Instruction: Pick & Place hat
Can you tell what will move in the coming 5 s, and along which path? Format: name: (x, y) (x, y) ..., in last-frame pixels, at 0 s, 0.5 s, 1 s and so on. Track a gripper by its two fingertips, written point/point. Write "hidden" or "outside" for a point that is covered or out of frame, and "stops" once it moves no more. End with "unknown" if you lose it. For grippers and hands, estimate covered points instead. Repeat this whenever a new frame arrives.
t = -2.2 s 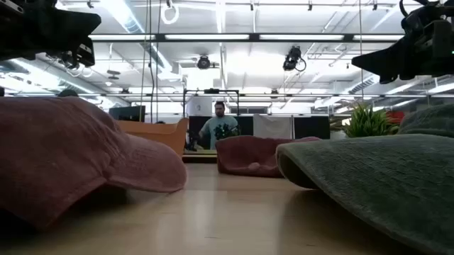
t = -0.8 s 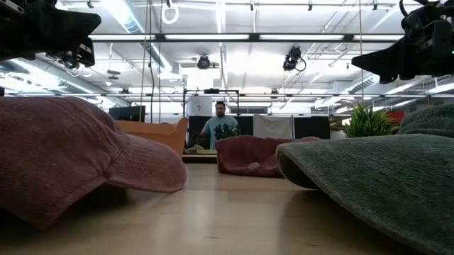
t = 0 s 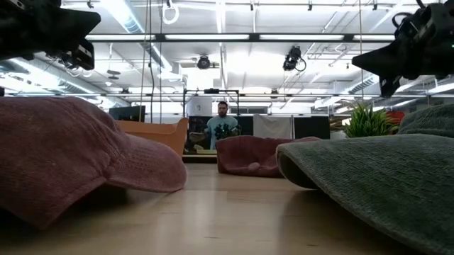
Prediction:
robot's left gripper: (97, 17)/(97, 17) outside outside outside outside outside outside outside outside outside outside
robot's right gripper: (352, 61)/(352, 62) (351, 61)/(351, 62) (356, 26)/(356, 27) outside outside (405, 36)/(397, 48) (450, 13)/(430, 34) outside/(436, 48) outside outside (444, 26)/(414, 46)

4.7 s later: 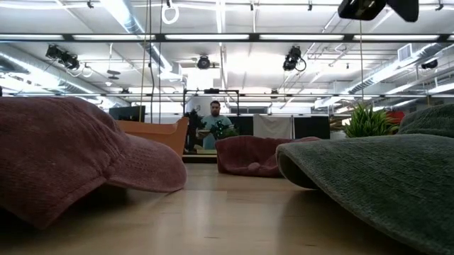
robot's right gripper: outside/(417, 21) (443, 44)/(410, 63) (413, 102)/(382, 113) (436, 74)/(403, 86) outside (409, 37)/(387, 49) (416, 40)/(390, 54) (452, 75)/(424, 86) (445, 134)/(421, 136) (435, 160)/(415, 159) (433, 144)/(432, 144)

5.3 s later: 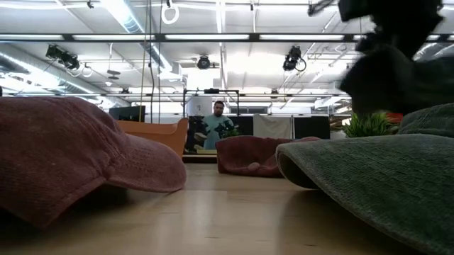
green baseball cap: (401, 84) (343, 50) (287, 67) (279, 113) (281, 133) (284, 138) (281, 142) (279, 145) stops
robot's right gripper: (394, 79)/(394, 79) (313, 33)/(313, 33) (285, 55)/(285, 55) (273, 104)/(273, 104) (278, 126)/(278, 126) (279, 130)/(279, 130) (277, 136)/(284, 136) (272, 85)/(281, 88) (299, 3)/(301, 16) outside outside

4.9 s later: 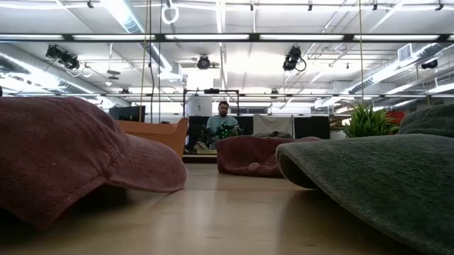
green baseball cap: (387, 177) (387, 177) (387, 177) (375, 181) (369, 85) (354, 22) (322, 29) (286, 60) (272, 101) (276, 123) (272, 132)
robot's right gripper: outside (448, 8)/(376, 46) (440, 137)/(372, 143) (405, 140)/(381, 142) (404, 91)/(403, 92) outside (312, 17)/(312, 17) (306, 54)/(306, 55) (288, 93)/(288, 93) (286, 114)/(286, 115) (281, 116)/(286, 117)

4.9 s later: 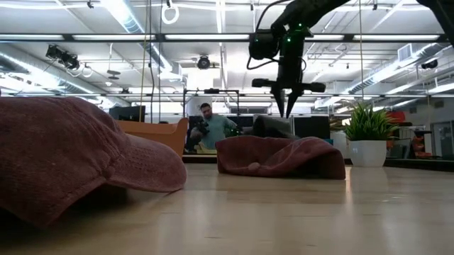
green baseball cap: hidden hidden hidden hidden hidden hidden hidden (71, 135) (128, 25) (167, 30) (211, 21)
robot's left gripper: outside outside outside outside (84, 55)/(91, 50) (46, 96)/(55, 93) (24, 141)/(32, 141) (34, 136)/(34, 136) (117, 23)/(117, 23) (150, 28)/(150, 28) (188, 19)/(188, 18)
robot's right gripper: (282, 116)/(286, 117) (278, 101)/(285, 102) (276, 32)/(281, 36) outside outside outside outside outside outside outside (197, 13)/(200, 24)

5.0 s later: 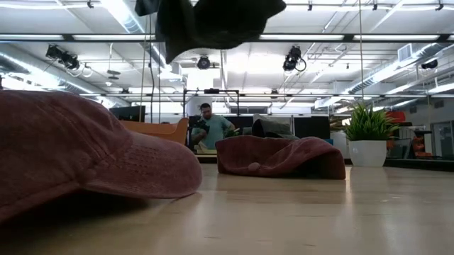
green baseball cap: (211, 21) (215, 34) (219, 47) (258, 56) (272, 77) (271, 104) (269, 121) stops
robot's left gripper: (188, 19)/(188, 18) (186, 17)/(186, 17) (182, 23)/(188, 13) outside outside outside outside outside outside outside outside
robot's right gripper: (197, 13)/(200, 24) (205, 27)/(206, 31) (225, 51)/(226, 52) (268, 59)/(268, 60) (289, 68)/(290, 68) (282, 100)/(283, 100) (278, 121)/(280, 121) (274, 116)/(284, 116) (273, 70)/(283, 72) (274, 18)/(280, 27) outside/(294, 11)

